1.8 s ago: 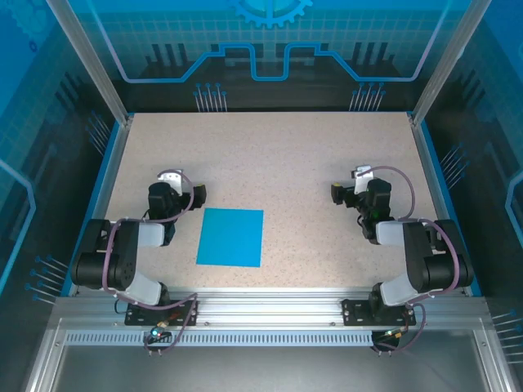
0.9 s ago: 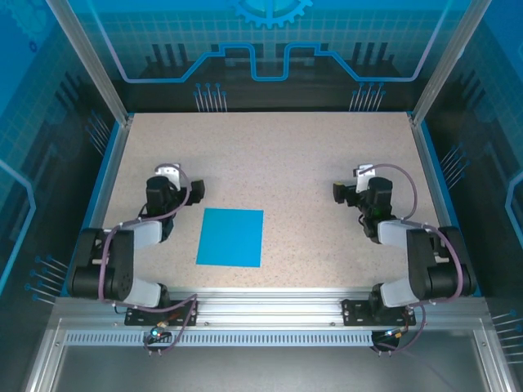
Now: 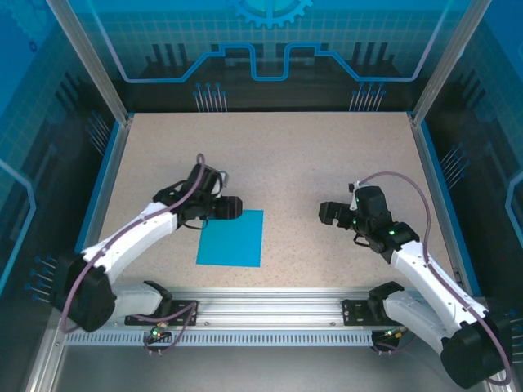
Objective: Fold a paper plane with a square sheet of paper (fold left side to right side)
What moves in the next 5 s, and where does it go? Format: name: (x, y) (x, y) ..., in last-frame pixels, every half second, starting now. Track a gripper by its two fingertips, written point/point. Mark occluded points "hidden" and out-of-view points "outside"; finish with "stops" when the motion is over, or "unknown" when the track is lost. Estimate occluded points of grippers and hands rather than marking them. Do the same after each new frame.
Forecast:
blue square paper sheet: (231, 237) (231, 237) (232, 237) (246, 228) (260, 220) (269, 215) (269, 215) (270, 215) (270, 215) (268, 213) (273, 208)
robot's left gripper: (221, 208)/(238, 208) (235, 231)/(238, 232) (245, 236)/(246, 236) (267, 224)/(268, 224) (282, 212)/(283, 212) (257, 195)/(276, 199) (241, 226)/(262, 220) (245, 231)/(264, 225) (246, 231)/(262, 226) (247, 230)/(262, 225) (236, 215)/(253, 208)
robot's right gripper: (325, 208)/(352, 211) (328, 210)/(356, 214) (329, 211)/(357, 216) (330, 213)/(358, 217) (331, 214)/(360, 218) (321, 212)/(349, 215) (286, 197)/(313, 195) (274, 198)/(299, 195) (266, 204)/(291, 199) (269, 212)/(286, 208) (272, 212)/(279, 210)

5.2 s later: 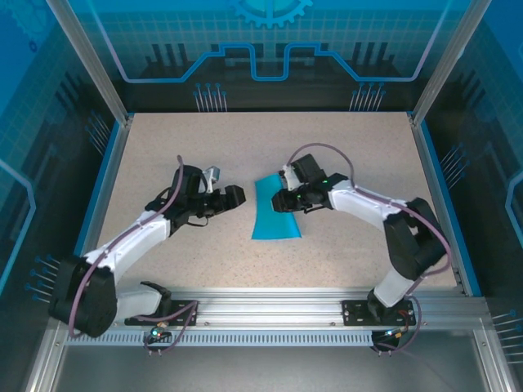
blue square paper sheet: (276, 205) (292, 186) (278, 191) (275, 188) (279, 192) (279, 206) (275, 222) (271, 231) (273, 233) (279, 232) (281, 231)
robot's left gripper: (227, 204)/(245, 197) (234, 180)/(246, 181) (245, 177)/(251, 186) (254, 186)/(254, 189) (255, 190)/(255, 190) (256, 206)/(256, 206) (251, 226)/(251, 226) (248, 229)/(249, 229) (250, 226)/(259, 223) (268, 226)/(276, 223) (272, 224)/(273, 223)
robot's right gripper: (274, 206)/(281, 205) (286, 188)/(290, 184) (280, 195)/(281, 189) (283, 189)/(285, 183) (290, 189)/(298, 180) (293, 207)/(308, 203) (295, 218)/(309, 218) (289, 229)/(295, 229) (287, 229)/(293, 230) (288, 227)/(295, 227) (281, 214)/(291, 216)

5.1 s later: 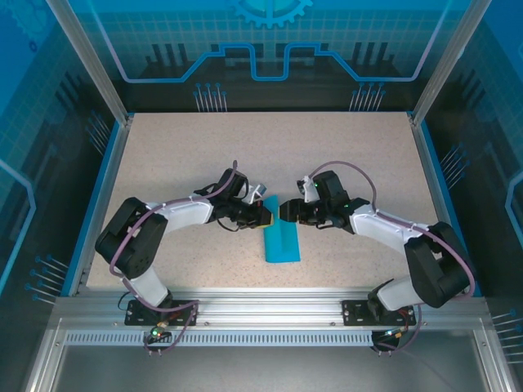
robot's left gripper: (272, 224)/(273, 224) (271, 225)/(273, 224) (258, 226)/(270, 224) (263, 231)/(277, 230) (264, 233)/(277, 232) stops
robot's right gripper: (279, 214)/(289, 216) (281, 221)/(281, 221) (292, 224)/(292, 224) (294, 227)/(294, 227) (292, 225)/(299, 226) (306, 219)/(325, 221) (311, 215)/(335, 220) (311, 217)/(336, 222) stops

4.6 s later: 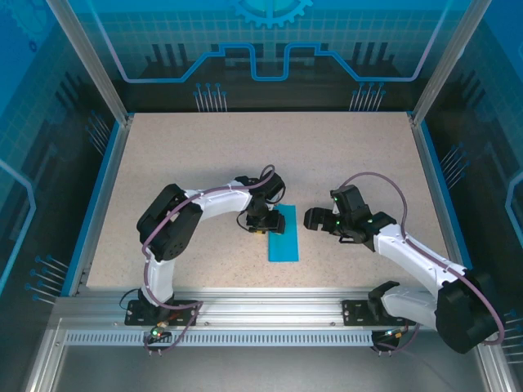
robot's right gripper: (309, 219)/(334, 224) (309, 220)/(334, 225) (307, 221)/(332, 225) (307, 221)/(332, 226) (307, 221)/(332, 226) (306, 221)/(332, 226) (305, 222)/(331, 227) (305, 223)/(330, 227) (304, 225)/(327, 229) (297, 230)/(299, 230) (293, 234)/(293, 234)

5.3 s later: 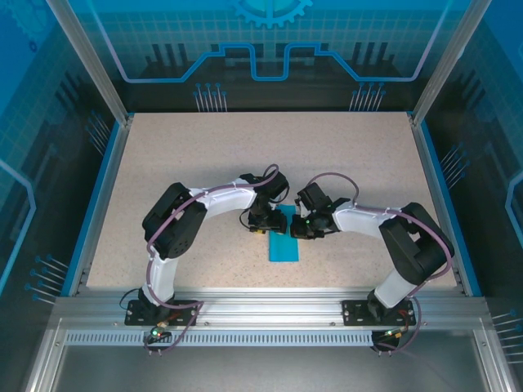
robot's left gripper: (264, 233)/(280, 234) (260, 228)/(278, 228) (277, 225)/(286, 225) (275, 235)/(281, 234) (274, 236)/(278, 236) (274, 236)/(278, 236) (274, 236)/(278, 236) (274, 237)/(278, 237) (271, 247)/(276, 247) (266, 254)/(270, 254) (268, 251)/(273, 251)
robot's right gripper: (293, 234)/(293, 234) (291, 233)/(291, 234) (291, 234)/(291, 234) (292, 234)/(292, 234) (291, 234)/(291, 234) (286, 222)/(286, 222) (283, 223)/(283, 223) stops

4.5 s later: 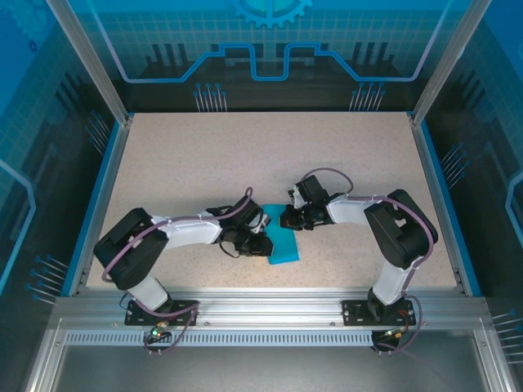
robot's left gripper: (266, 254)/(270, 254) (269, 252)/(273, 251) (270, 257)/(275, 257) (268, 263)/(271, 263) (263, 255)/(266, 255) (270, 241)/(273, 240) (270, 243)/(273, 243) (271, 243)/(274, 243) (271, 243)/(274, 243) (269, 241)/(274, 241) (276, 236)/(277, 236)
robot's right gripper: (282, 225)/(282, 225) (282, 225)/(282, 225) (282, 225)/(282, 225) (283, 225)/(283, 225) (282, 225)/(282, 225) (283, 225)/(283, 225) (283, 225)/(283, 225) (288, 217)/(289, 217) (291, 249)/(291, 249) stops

